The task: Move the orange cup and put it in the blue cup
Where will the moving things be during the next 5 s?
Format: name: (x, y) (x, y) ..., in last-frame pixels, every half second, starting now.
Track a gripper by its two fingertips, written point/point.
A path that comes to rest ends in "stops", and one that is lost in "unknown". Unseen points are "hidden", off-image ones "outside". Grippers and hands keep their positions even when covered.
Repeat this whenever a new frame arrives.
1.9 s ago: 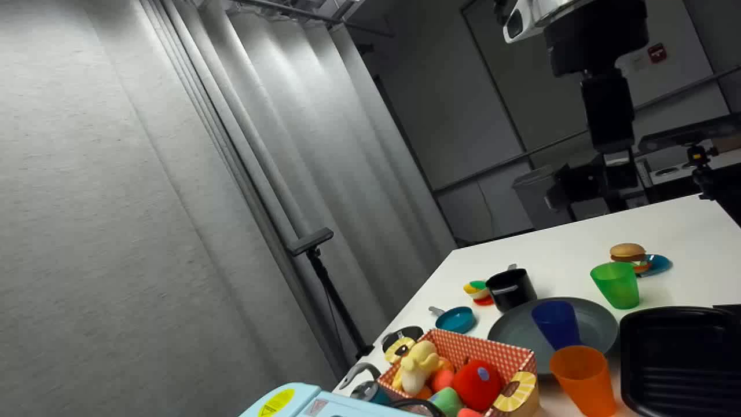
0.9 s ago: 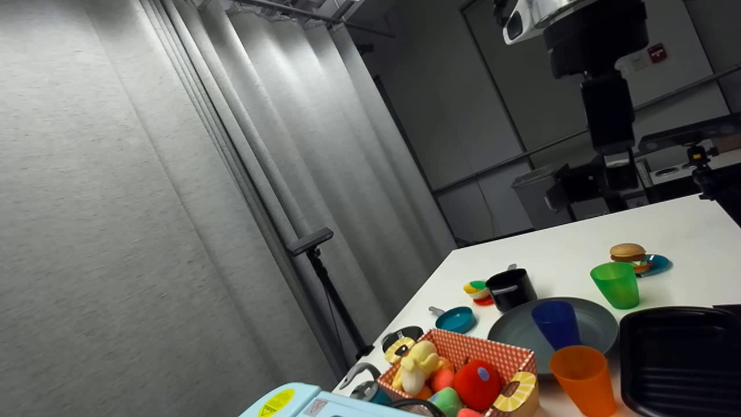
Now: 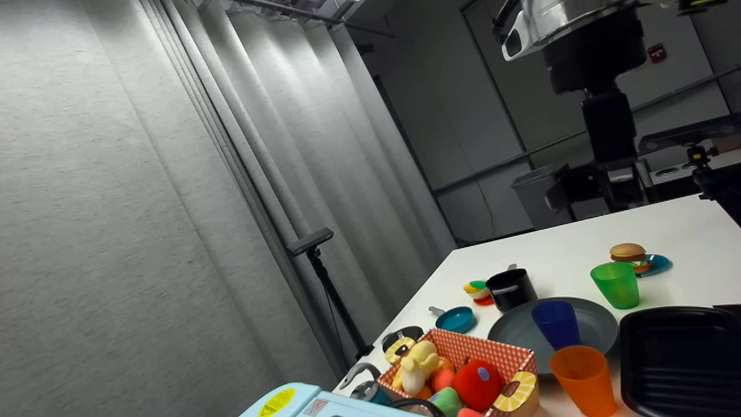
orange plastic cup: (585, 380) (585, 380) (585, 380) (585, 380) (585, 380) (585, 380) (585, 380) (585, 380) (582, 378) (572, 375) (566, 350)
gripper: (623, 174)/(627, 200) (616, 196)/(616, 225) (593, 216)/(589, 248) (593, 243)/(586, 277) (608, 273)/(597, 310) (610, 292)/(595, 330) (607, 307)/(589, 343) (595, 324)/(576, 357) (587, 343)/(580, 354) (573, 344)/(572, 346) (567, 324)/(566, 325)

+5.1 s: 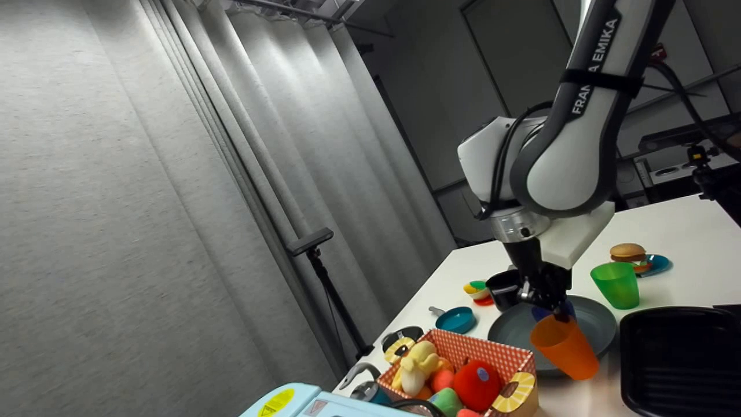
orange plastic cup: (565, 346) (554, 299) (565, 288) (547, 284) (551, 287) (552, 299) (556, 310) (565, 316) stops
gripper: (565, 317)/(564, 319) (558, 271)/(556, 272) (571, 263)/(569, 264) (551, 261)/(550, 262) (560, 263)/(559, 264) (553, 271)/(552, 272) (554, 276)/(545, 283) (559, 272)/(533, 293) (567, 274)/(537, 300) (580, 276)/(551, 305) (581, 275)/(552, 304)

